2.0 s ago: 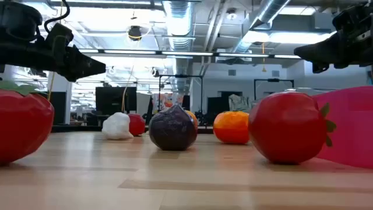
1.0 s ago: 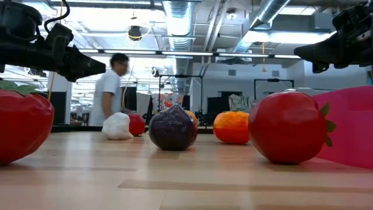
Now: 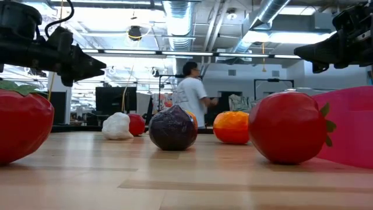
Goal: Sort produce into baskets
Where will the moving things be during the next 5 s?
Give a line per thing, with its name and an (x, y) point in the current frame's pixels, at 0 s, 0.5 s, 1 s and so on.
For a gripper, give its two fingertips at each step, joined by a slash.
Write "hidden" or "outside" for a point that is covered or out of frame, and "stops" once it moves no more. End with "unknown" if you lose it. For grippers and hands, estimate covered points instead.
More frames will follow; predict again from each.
small red fruit: (133, 125) (133, 125) (133, 125) (133, 125) (133, 125) (134, 125) (136, 125) (137, 125) (139, 124) (193, 62) (231, 50)
robot's left gripper: (104, 74)/(106, 69) (100, 77)/(105, 71) (107, 65)/(111, 57) (137, 76)/(141, 71) (141, 88)/(150, 81) (131, 109)/(142, 105) (133, 132)/(141, 133) (136, 133)/(145, 135) (143, 132)/(149, 131) (200, 69)/(208, 59) (238, 57)/(248, 46)

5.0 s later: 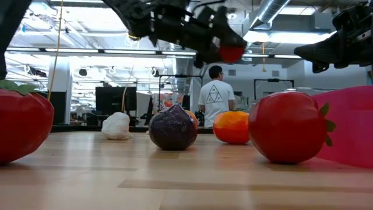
small red fruit: (231, 50) (264, 64) (277, 69) hidden hidden hidden hidden hidden hidden hidden hidden
white garlic bulb: (117, 127) (117, 127) (117, 127) (117, 127) (117, 127) (117, 127) (117, 127) (117, 127) (116, 127) (137, 114) (207, 57)
robot's left gripper: (238, 57)/(248, 46) (275, 74)/(287, 63) (281, 75)/(293, 60) (277, 62)/(285, 45) (226, 50)/(232, 42) (163, 70)/(163, 58) (129, 94)/(126, 90) (120, 123)/(116, 126) (119, 129)/(117, 131) (141, 115)/(141, 113) (211, 60)/(216, 54)

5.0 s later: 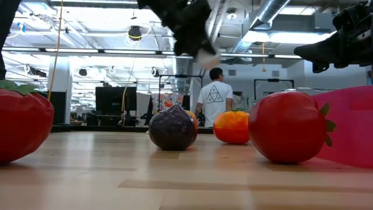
white garlic bulb: (207, 57) (226, 31) (245, 6) (291, 18) hidden hidden hidden hidden hidden hidden hidden
robot's left gripper: (211, 60)/(216, 54) (233, 36)/(238, 26) (249, 7)/outside (299, 13)/outside (314, 54)/(333, 37) (305, 54)/(330, 27) (263, 33)/(278, 13) (215, 23)/(223, 8) (182, 35)/(187, 25) (172, 51)/(176, 42) (169, 53)/(172, 46)
robot's right gripper: (295, 52)/(294, 53) (295, 52)/(294, 53) (295, 52)/(294, 53) (295, 51)/(294, 52) (295, 50)/(294, 51) (297, 49)/(293, 52) (300, 45)/(289, 56) (300, 20)/(288, 36) (274, 14)/(265, 28) (240, 24)/(236, 33) (220, 42)/(217, 49)

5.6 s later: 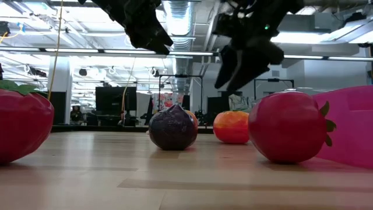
orange tangerine: (233, 127) (233, 127) (233, 127) (232, 127) (231, 128) (231, 125) (233, 111) (236, 97) (249, 84) (270, 70) (288, 75)
robot's left gripper: (169, 53)/(172, 46) (168, 54)/(171, 46) (168, 55)/(170, 46) (168, 55)/(169, 46) (167, 52)/(168, 43) (153, 34)/(153, 23) (142, 34)/(141, 24) (146, 52)/(146, 44) (146, 57)/(147, 48) stops
robot's right gripper: (228, 94)/(217, 88) (238, 104)/(222, 101) (241, 104)/(224, 105) (240, 119)/(224, 118) (240, 123)/(226, 122) (238, 123)/(227, 122) (233, 112)/(224, 112) (242, 90)/(231, 93) (255, 73)/(244, 78) (260, 51)/(256, 57) (289, 70)/(288, 70)

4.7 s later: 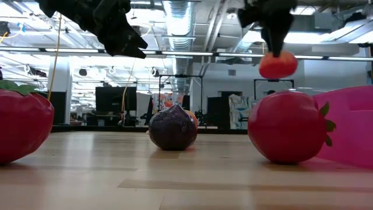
orange tangerine: (278, 65) (292, 79) hidden hidden hidden hidden hidden hidden hidden hidden hidden
beige ginger piece: (156, 131) (156, 131) (156, 131) (156, 131) (156, 131) (156, 131) (156, 131) (156, 131) (157, 131) (197, 94) (238, 49)
robot's left gripper: (146, 57)/(147, 48) (146, 57)/(147, 48) (145, 57)/(147, 49) (146, 56)/(148, 47) (154, 53)/(162, 45) (161, 95)/(169, 92) (155, 121)/(163, 122) (152, 128)/(159, 130) (155, 130)/(158, 131) (195, 99)/(198, 95) (243, 45)/(244, 37)
robot's right gripper: (277, 58)/(274, 62) (290, 73)/(291, 73) (293, 77)/(292, 76) (293, 77)/(292, 76) (292, 77)/(291, 76) (286, 70)/(286, 70) (257, 55)/(258, 59) (249, 48)/(249, 54) (249, 47)/(249, 53) (255, 49)/(254, 54) (262, 36)/(261, 43)

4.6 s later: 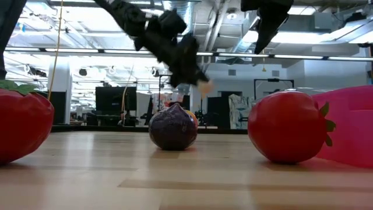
beige ginger piece: (205, 87) (247, 39) (299, 41) hidden hidden hidden hidden hidden hidden hidden hidden
robot's left gripper: (206, 87)/(208, 82) (248, 38)/(250, 29) (297, 42)/(306, 27) (305, 68)/(322, 50) (262, 39)/(265, 25) (185, 31)/(187, 23) (145, 47)/(146, 38) (141, 52)/(142, 43) stops
robot's right gripper: (257, 48)/(256, 54) (263, 33)/(262, 41) (261, 33)/(260, 40) (262, 32)/(261, 40) (264, 27)/(260, 37) (265, 18)/(259, 31) outside/(246, 12) outside (262, 17)/(245, 55) (282, 59)/(253, 86) (293, 81)/(261, 98)

